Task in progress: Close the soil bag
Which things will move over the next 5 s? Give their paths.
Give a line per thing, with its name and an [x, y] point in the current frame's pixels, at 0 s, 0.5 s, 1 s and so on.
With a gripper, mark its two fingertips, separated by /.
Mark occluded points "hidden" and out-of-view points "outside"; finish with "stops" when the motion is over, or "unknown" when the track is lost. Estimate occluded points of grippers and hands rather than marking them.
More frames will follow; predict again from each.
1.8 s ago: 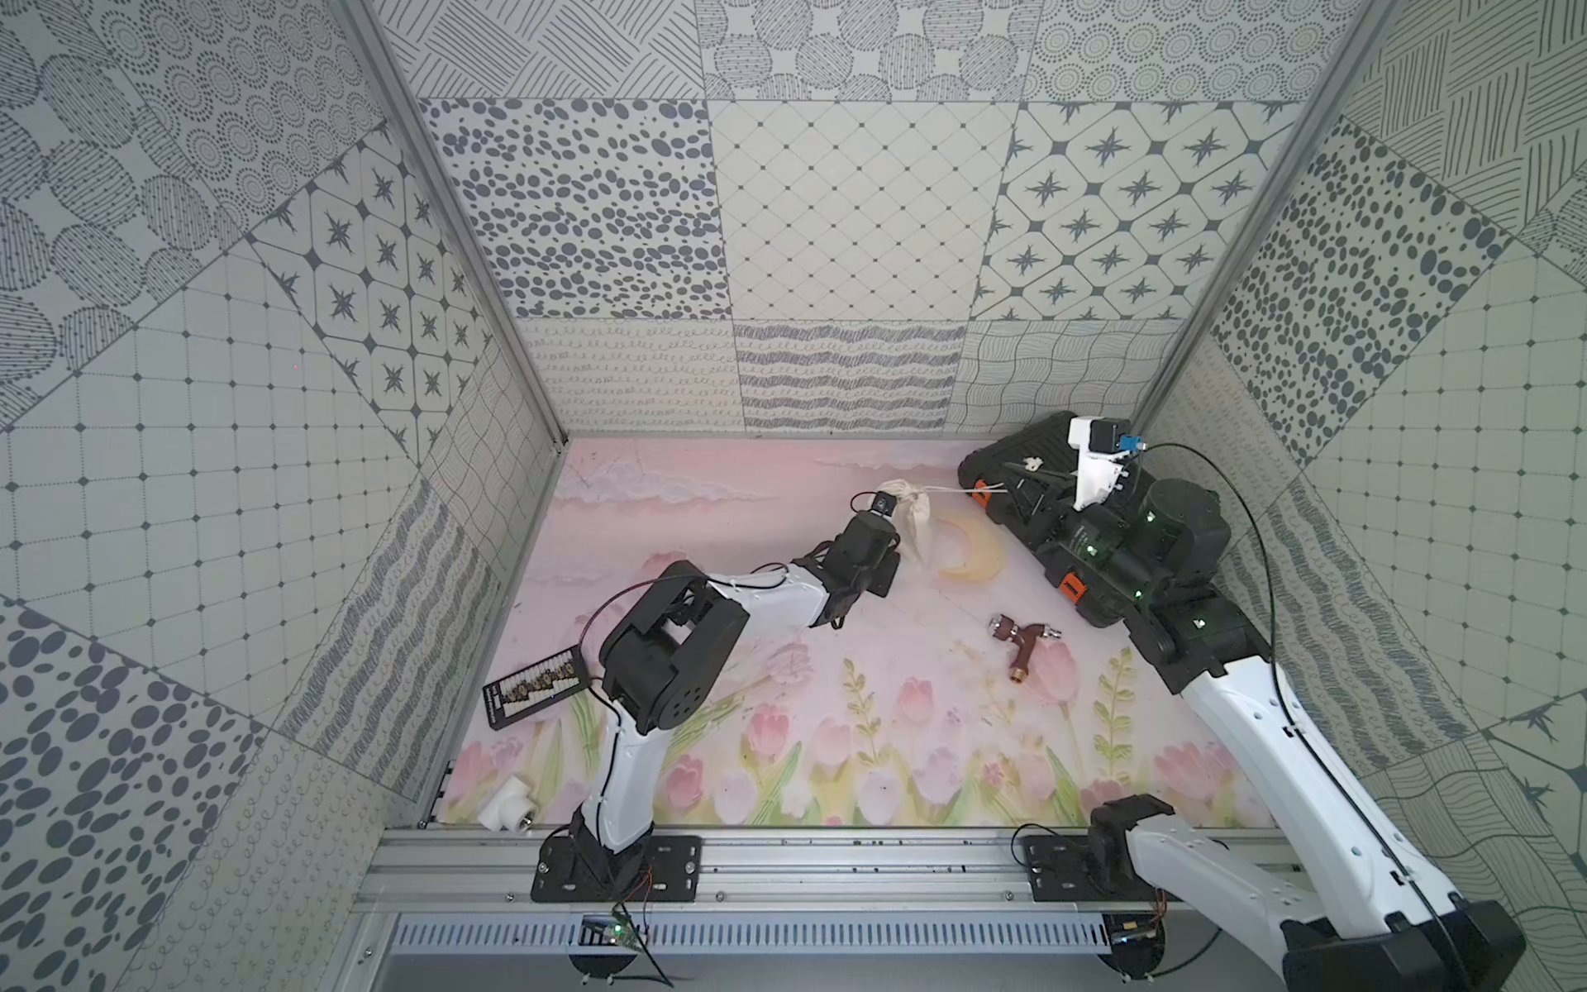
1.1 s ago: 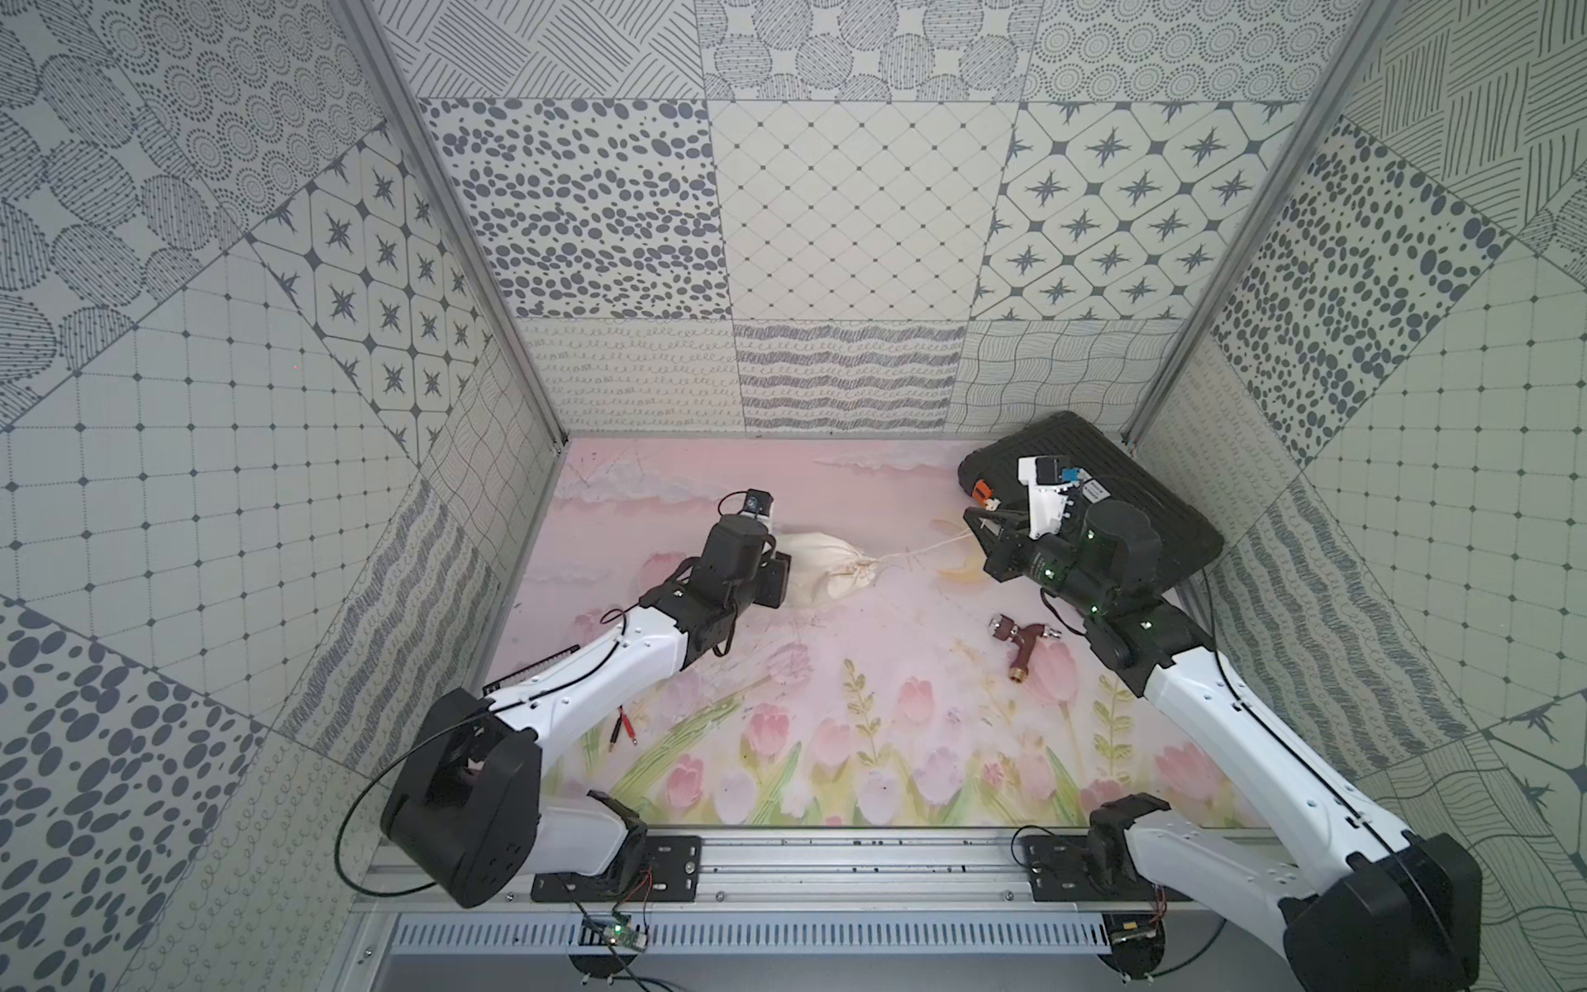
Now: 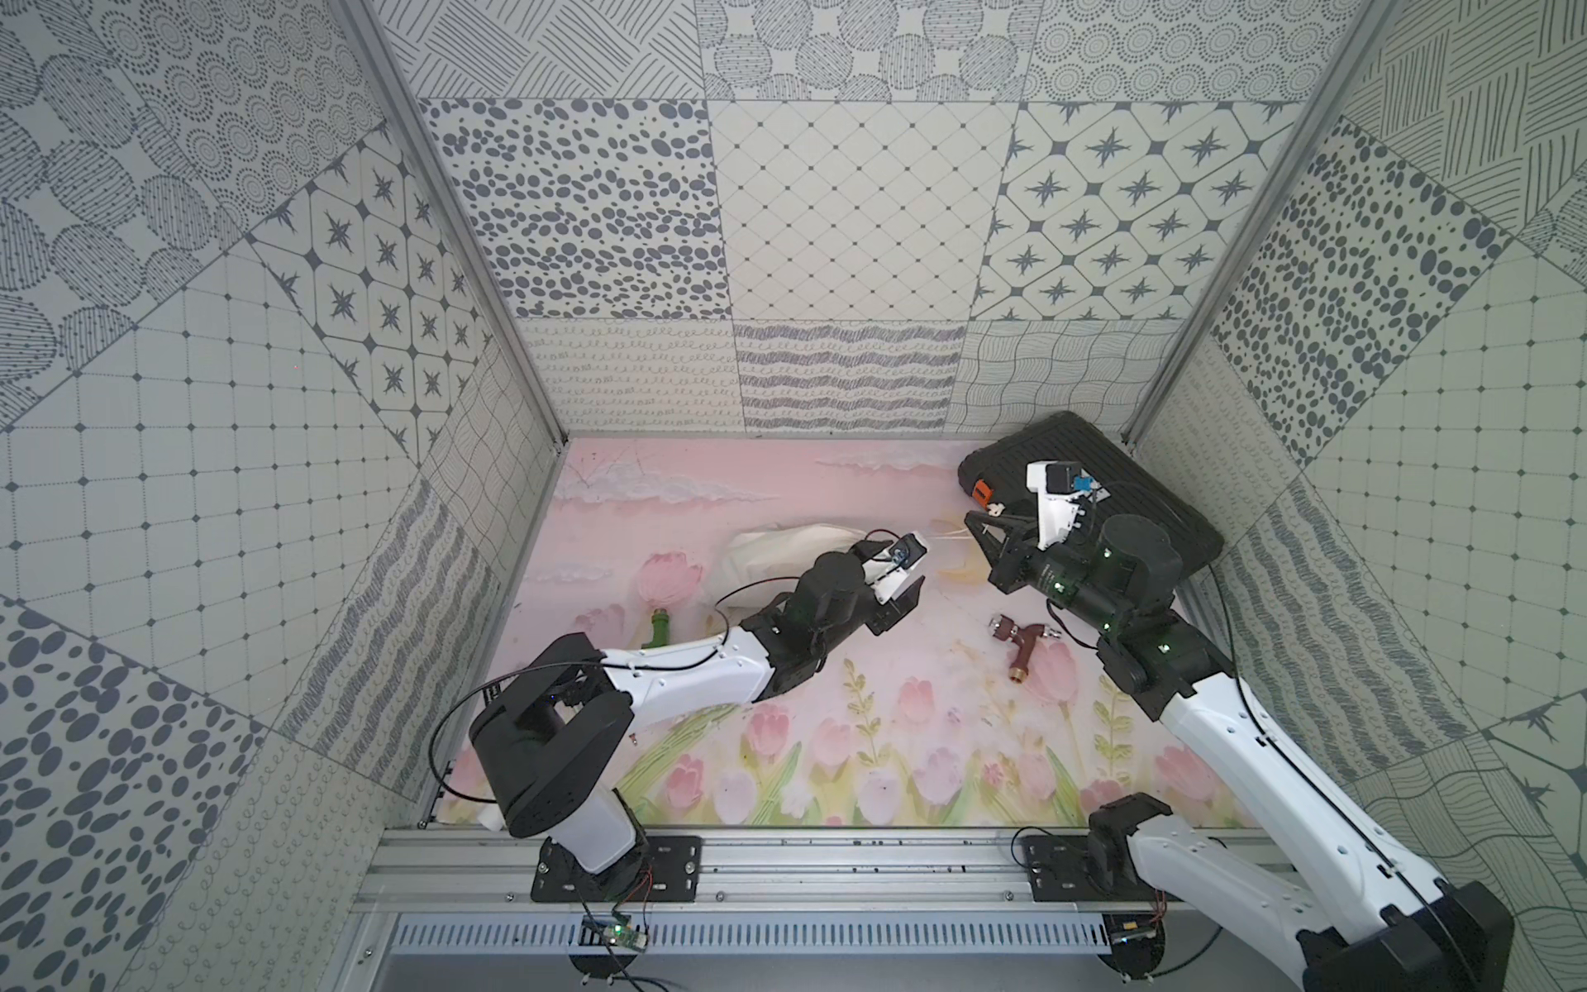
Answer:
cream cloth drawstring soil bag: [793, 558] [793, 558] [796, 563] [796, 568] [807, 574] [814, 578] [808, 578] [796, 575] [807, 576] [819, 577] [823, 578]
robot's left gripper: [892, 543]/[921, 577] [889, 545]/[921, 586] [910, 526]/[923, 541] [904, 552]/[904, 553] [912, 572]/[915, 576] [908, 569]/[913, 578] [890, 573]/[895, 579] [827, 579]/[842, 601] [877, 550]/[903, 597] [928, 542]/[937, 559] [921, 575]/[922, 576]
robot's right gripper: [967, 518]/[968, 517] [964, 520]/[965, 520] [966, 522]/[967, 521] [979, 521]/[980, 520] [1014, 522]/[1015, 522] [1042, 529]/[1043, 529] [1030, 542]/[1031, 542] [997, 510]/[999, 510] [1005, 493]/[1006, 493] [1004, 495]/[1005, 494] [1019, 506]/[1020, 506]

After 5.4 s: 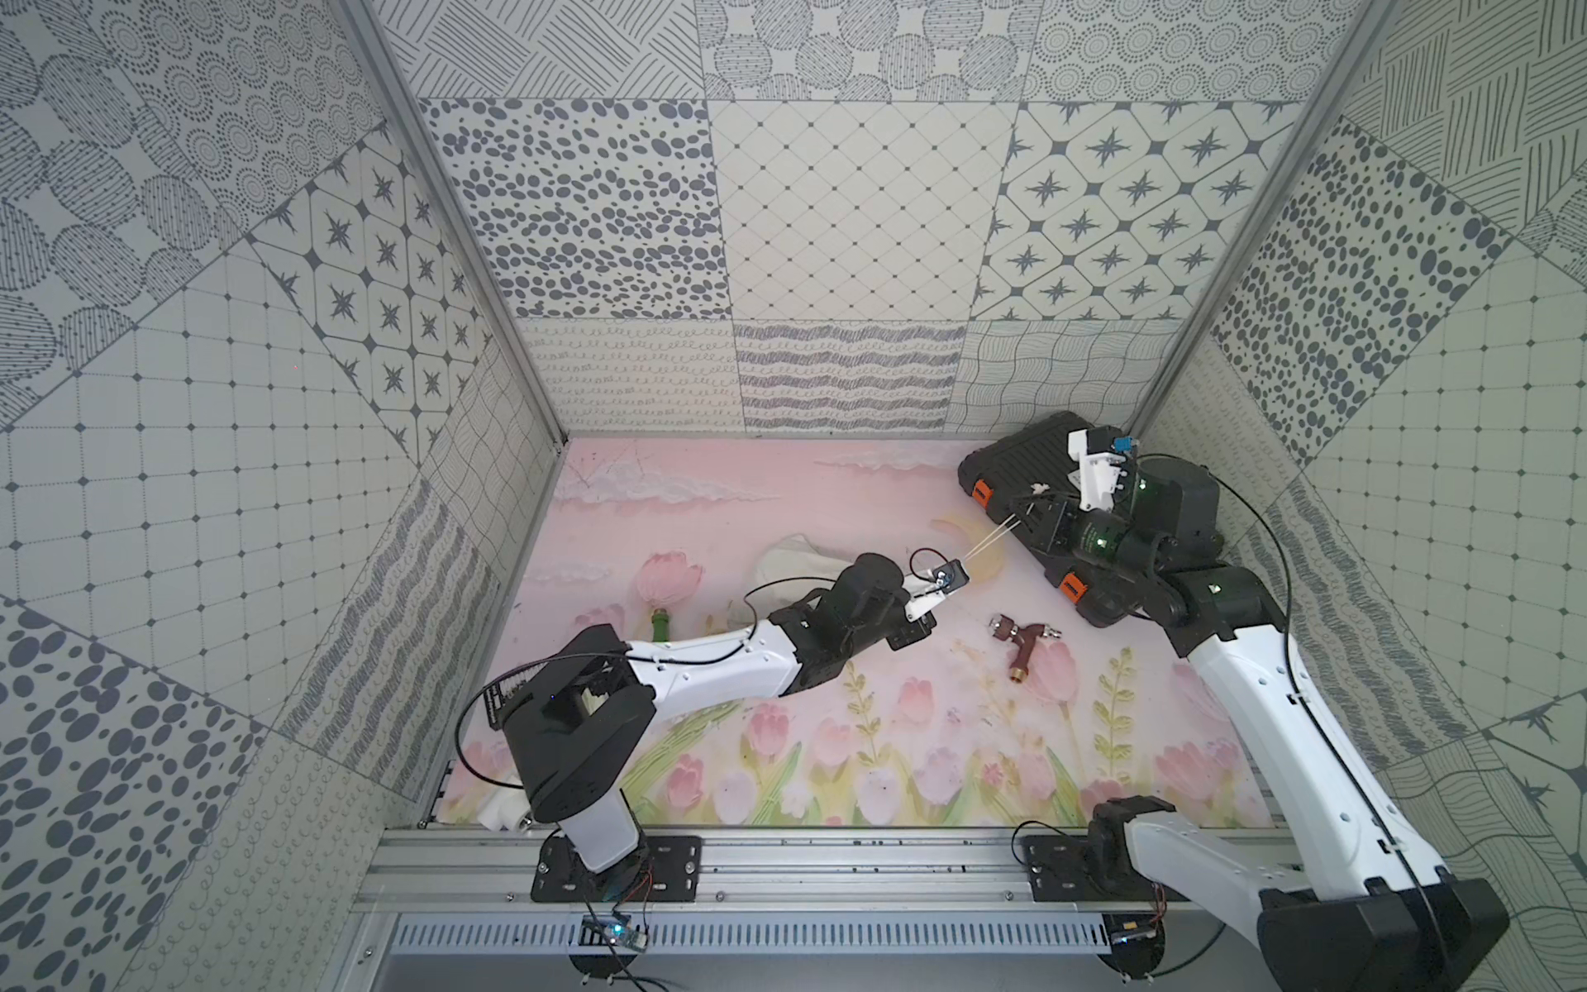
cream cloth drawstring soil bag: [821, 580] [821, 580] [840, 587] [880, 603] [806, 560] [831, 595] [838, 578] [842, 583] [809, 594] stops
robot's left gripper: [929, 587]/[930, 590] [921, 593]/[924, 598] [927, 603]/[933, 611] [873, 631]/[874, 632] [783, 560]/[785, 562] [789, 579]/[816, 606] [904, 549]/[926, 578] [947, 566]/[949, 569] [924, 610]/[925, 611] [937, 610]/[938, 611] [933, 620]/[936, 623]
robot's right gripper: [1018, 498]/[1019, 499] [1031, 503]/[1032, 503] [1058, 505]/[1059, 505] [1088, 463]/[1089, 463] [1027, 479]/[1028, 480] [993, 491]/[994, 491] [996, 496]/[997, 496] [998, 497]/[999, 497] [999, 519]/[1000, 519] [1021, 524]/[1022, 525] [1024, 530]/[1025, 531]

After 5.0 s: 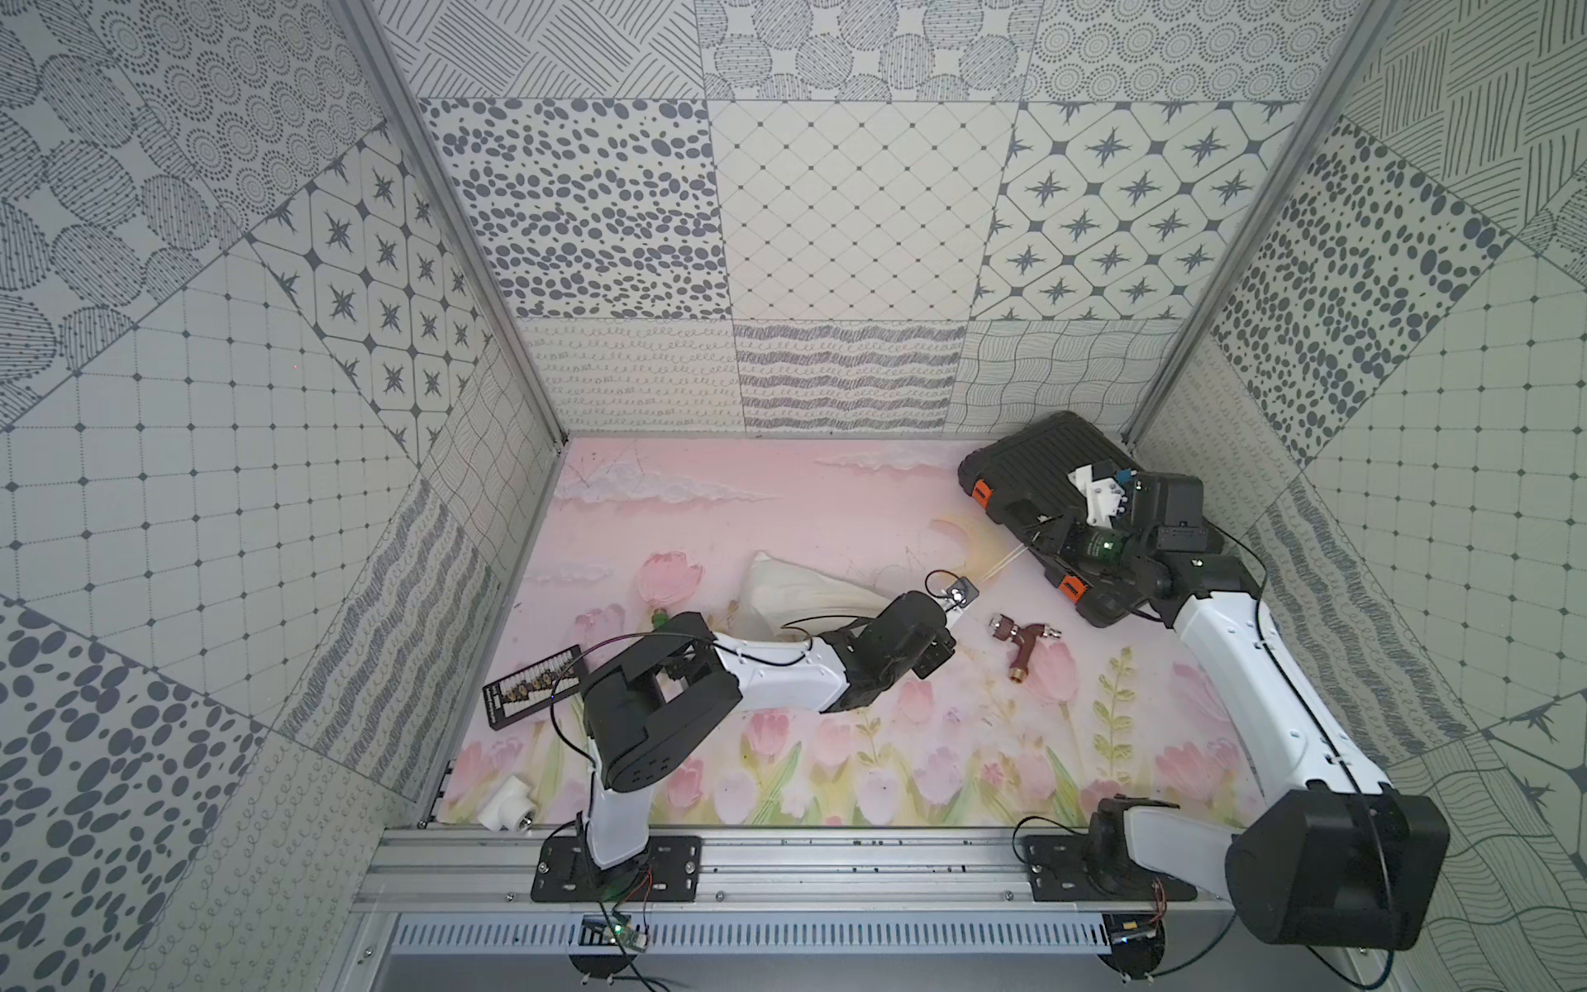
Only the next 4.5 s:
robot's left gripper: [933, 620]/[936, 623] [922, 630]/[926, 635] [928, 627]/[932, 631] [895, 645]/[901, 652] [866, 667]/[874, 680] [849, 646]/[873, 688] [770, 559]/[824, 595] [633, 605]/[694, 601] [643, 599]/[700, 596] [655, 584]/[711, 584]
robot's right gripper: [1024, 530]/[1025, 531] [1015, 533]/[1016, 534] [1030, 527]/[1031, 527] [988, 547]/[989, 547] [959, 578]/[984, 583] [988, 579]/[1033, 584] [1049, 542]/[1113, 555] [1032, 573]/[1090, 581] [1014, 551]/[1070, 552] [1012, 556]/[1068, 557]

